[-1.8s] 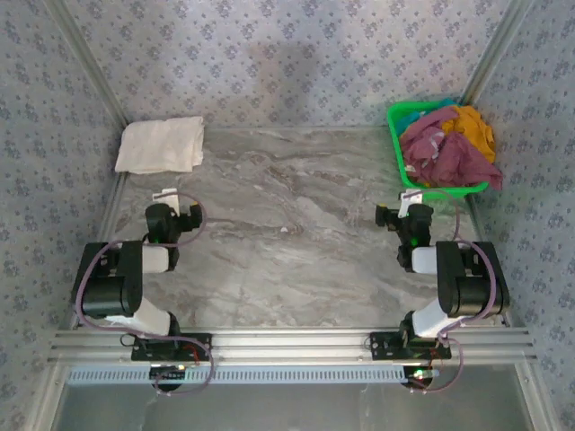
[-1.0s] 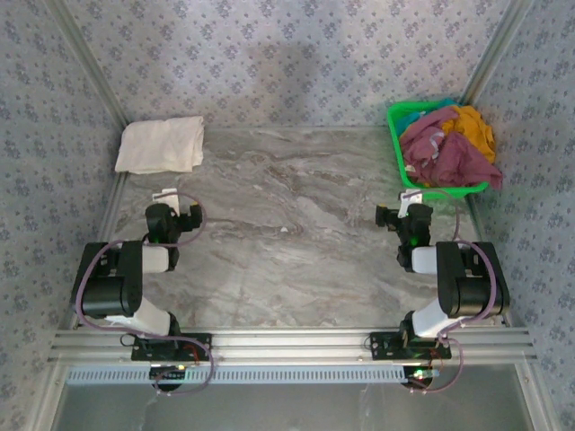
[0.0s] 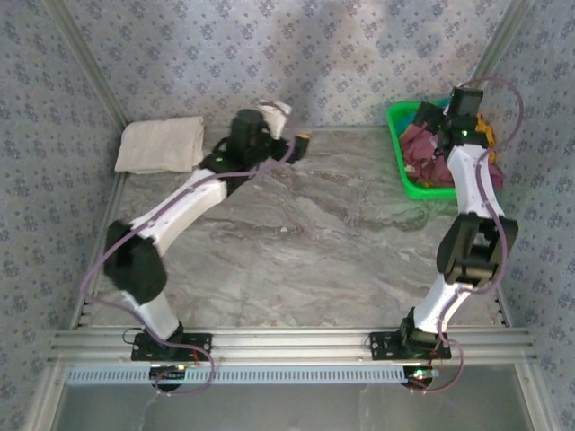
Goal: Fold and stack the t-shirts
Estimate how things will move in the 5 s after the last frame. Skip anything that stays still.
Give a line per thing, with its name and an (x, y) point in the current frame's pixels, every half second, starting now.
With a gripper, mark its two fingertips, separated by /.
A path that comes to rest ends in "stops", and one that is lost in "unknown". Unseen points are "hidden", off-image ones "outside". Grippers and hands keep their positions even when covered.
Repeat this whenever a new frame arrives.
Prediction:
maroon SHINE t-shirt: (445, 151) (445, 149) (446, 147) (383, 132) (342, 146) (317, 179) (292, 212) stops
robot's left gripper: (273, 118)/(304, 132) (331, 155)/(354, 170) (307, 159)/(332, 174) (268, 160)/(296, 174) (221, 175)/(252, 183) (254, 208)/(277, 218) (240, 239)/(260, 245) (252, 230)/(264, 233) (254, 227)/(254, 227) (255, 225)/(272, 229) (261, 234)/(262, 235)
robot's right gripper: (426, 112)/(458, 123) (415, 146)/(428, 153) (433, 120)/(434, 121) (399, 58)/(400, 58) (298, 91)/(317, 87) (322, 164)/(339, 162) (323, 241)/(339, 238) (322, 256)/(338, 252) (335, 252)/(335, 252) (338, 243)/(340, 243) (331, 251)/(345, 249)

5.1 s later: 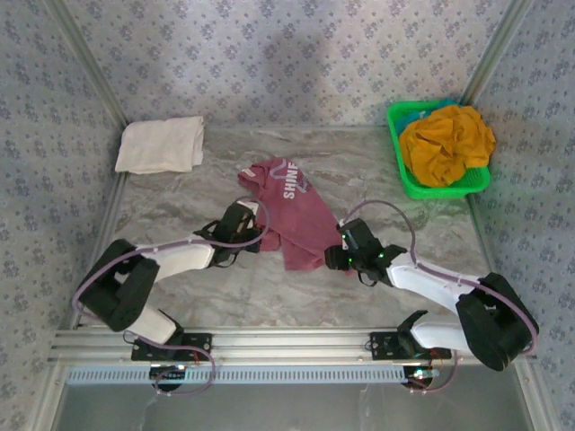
maroon SHINE t-shirt: (293, 214) (274, 221) (261, 227) (257, 228) (255, 211) (261, 195) (278, 189) (292, 161) (292, 80) (292, 146) (292, 212)
robot's left gripper: (258, 231)/(258, 231) (220, 215)/(221, 215) (203, 201)/(203, 201) (202, 199)/(203, 199) (191, 182)/(191, 182) (174, 124)/(175, 124) (157, 140)/(157, 140) (181, 76)/(181, 76) outside (217, 157)/(217, 158) (207, 218)/(222, 224)
robot's right gripper: (329, 255)/(344, 252) (339, 258)/(340, 258) (318, 238)/(330, 233) (300, 281)/(315, 267) (321, 231)/(322, 231) (345, 148)/(345, 148) (397, 139)/(397, 139) (388, 99)/(388, 99) (392, 12)/(392, 12) (375, 133)/(375, 133) (371, 198)/(390, 197)

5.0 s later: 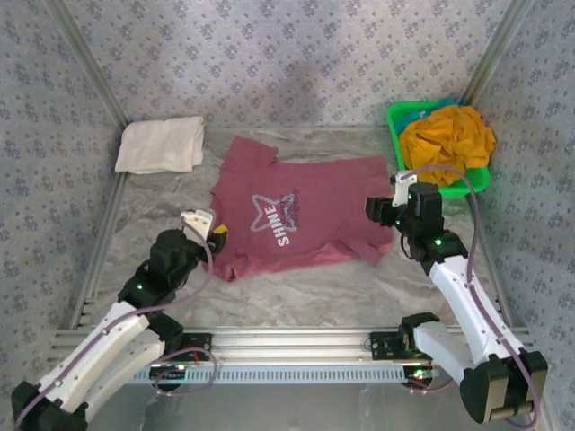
maroon SHINE t-shirt: (292, 212) (292, 212) (292, 212) (288, 189) (288, 187) (288, 187) (288, 187) (289, 189) (289, 192) (290, 197) (291, 199)
robot's left gripper: (206, 218)/(221, 224) (218, 185)/(231, 188) (225, 202)/(236, 201) (232, 175)/(241, 173) (212, 166)/(228, 164) (215, 224)/(231, 223) (222, 225)/(227, 225) (213, 234)/(213, 234) (200, 246)/(205, 245) (201, 252)/(215, 249) (217, 242)/(217, 242)
robot's right gripper: (371, 198)/(390, 197) (354, 187)/(369, 188) (350, 195)/(363, 198) (340, 173)/(352, 176) (336, 163)/(351, 165) (354, 221)/(371, 222) (360, 229)/(364, 230) (371, 234)/(373, 235) (379, 242)/(379, 242) (378, 255)/(379, 256) (377, 256)/(380, 259)

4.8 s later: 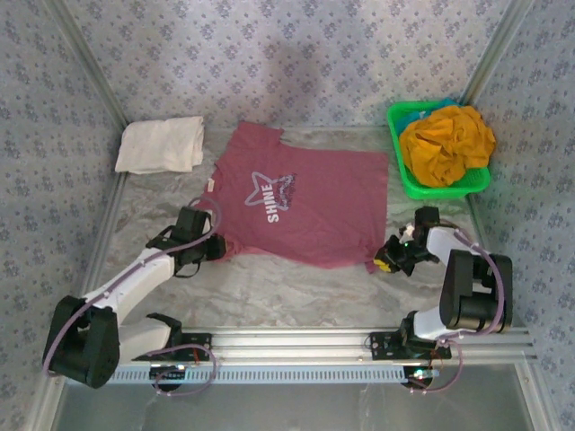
robot's left gripper: (215, 244)/(222, 243) (208, 243)/(224, 241) (217, 248)/(217, 248) (211, 264)/(212, 264) (201, 248)/(214, 246) (229, 259)/(229, 259) (232, 268)/(241, 268) (218, 273)/(228, 271) (237, 268)/(237, 268) (226, 271)/(227, 271) (261, 269)/(261, 269)
robot's right gripper: (375, 262)/(378, 264) (379, 249)/(384, 253) (377, 225)/(389, 230) (363, 226)/(375, 229) (353, 225)/(366, 228) (350, 224)/(362, 227) (349, 225)/(362, 228) (349, 224)/(361, 227) (350, 223)/(362, 226) (351, 222)/(363, 225) (356, 222)/(367, 225)

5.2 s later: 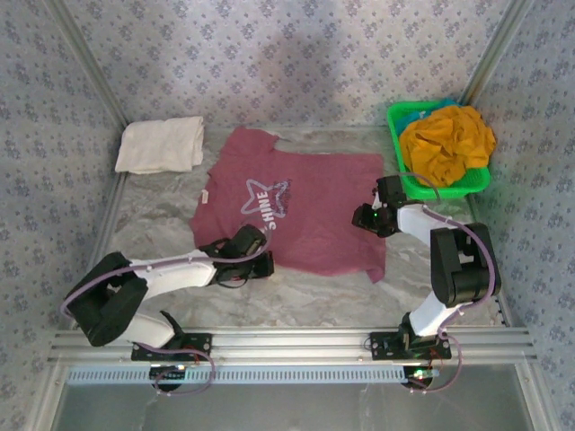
maroon SHINE t-shirt: (286, 208) (286, 208) (286, 208) (285, 210) (284, 213) (283, 215) (283, 215) (284, 211) (286, 203) (289, 195) (289, 192)
robot's left gripper: (274, 264)/(274, 264) (224, 250)/(226, 250) (225, 263)/(225, 263) (214, 272)/(214, 272) (195, 267)/(206, 262) (205, 217)/(212, 214) (227, 188)/(228, 188) (233, 181)/(233, 181) (231, 165)/(231, 165) (232, 188)/(232, 188) (234, 201)/(234, 201)
robot's right gripper: (356, 221)/(368, 225) (355, 220)/(367, 224) (351, 218)/(363, 222) (352, 218)/(363, 221) (352, 215)/(363, 219) (355, 202)/(364, 204) (359, 184)/(359, 184) (350, 174)/(351, 174) (348, 152)/(348, 152) (356, 179)/(356, 180) (356, 196)/(357, 196)

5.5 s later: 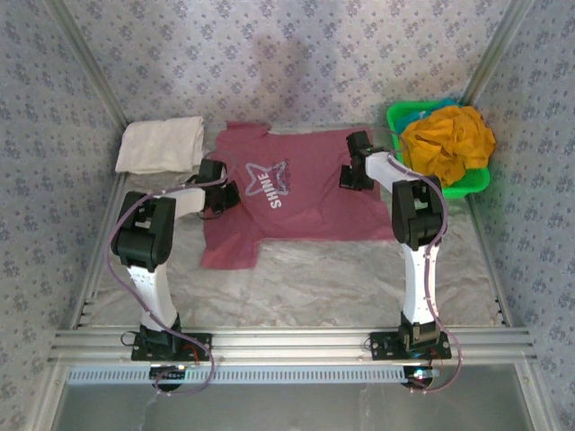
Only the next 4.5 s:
maroon SHINE t-shirt: (290, 189) (290, 189) (290, 189) (290, 189) (290, 189) (290, 189) (289, 189) (288, 189) (285, 195) (285, 202)
robot's left gripper: (238, 196)/(238, 196) (221, 188)/(229, 184) (190, 261)/(203, 254) (199, 260)/(211, 253) (208, 254)/(208, 254) (207, 253)/(207, 253) (206, 256)/(206, 256) (203, 254)/(203, 254) (195, 260)/(195, 260) (196, 262)/(196, 262)
robot's right gripper: (352, 185)/(352, 185) (351, 178)/(356, 178) (344, 224)/(355, 223) (341, 213)/(355, 211) (366, 218)/(380, 219) (389, 245)/(399, 252) (381, 235)/(392, 241) (383, 233)/(384, 233) (380, 240)/(380, 240) (383, 247)/(384, 247)

